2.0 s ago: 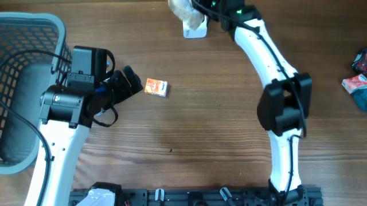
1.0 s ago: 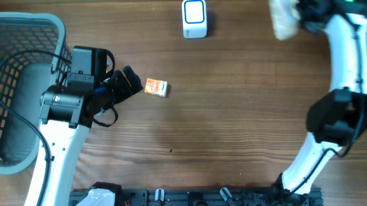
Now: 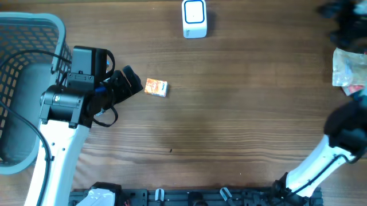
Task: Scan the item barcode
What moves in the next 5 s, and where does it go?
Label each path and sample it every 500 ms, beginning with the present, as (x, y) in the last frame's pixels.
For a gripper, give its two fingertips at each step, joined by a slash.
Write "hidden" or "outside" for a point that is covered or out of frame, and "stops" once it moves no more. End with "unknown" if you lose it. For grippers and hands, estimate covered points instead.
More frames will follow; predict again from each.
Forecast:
small orange and white packet: (156, 88) (156, 88) (156, 88) (158, 90) (166, 95) (169, 98) (185, 68) (212, 17) hidden hidden hidden
robot's right gripper: (309, 9)/(321, 31) (168, 62)/(181, 58) (156, 82)/(164, 80) (164, 75)/(172, 72) (164, 95)/(173, 93) (171, 93)/(180, 89) (183, 93)/(184, 93) (218, 15)/(219, 14) (198, 10)/(198, 9) (213, 11)/(214, 11) (206, 5)/(207, 4)

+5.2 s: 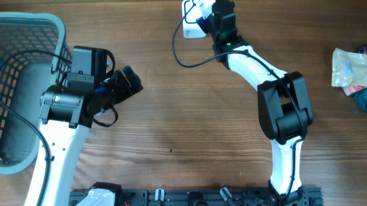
robot's right gripper: (206, 1)/(207, 1) (362, 41)/(363, 42) outside (305, 40)/(324, 61) (256, 100)/(288, 100) (251, 93)/(282, 95) (245, 114)/(276, 95) (260, 105)/(292, 98) (264, 106)/(296, 103) stops

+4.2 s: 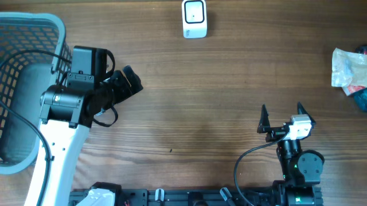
robot's left gripper: (110, 97)/(137, 80) (110, 97)/(137, 80) (108, 98)/(136, 82) (114, 118)/(145, 129) (97, 112)/(128, 116) (98, 106)/(129, 110) (88, 110)/(119, 108) stops

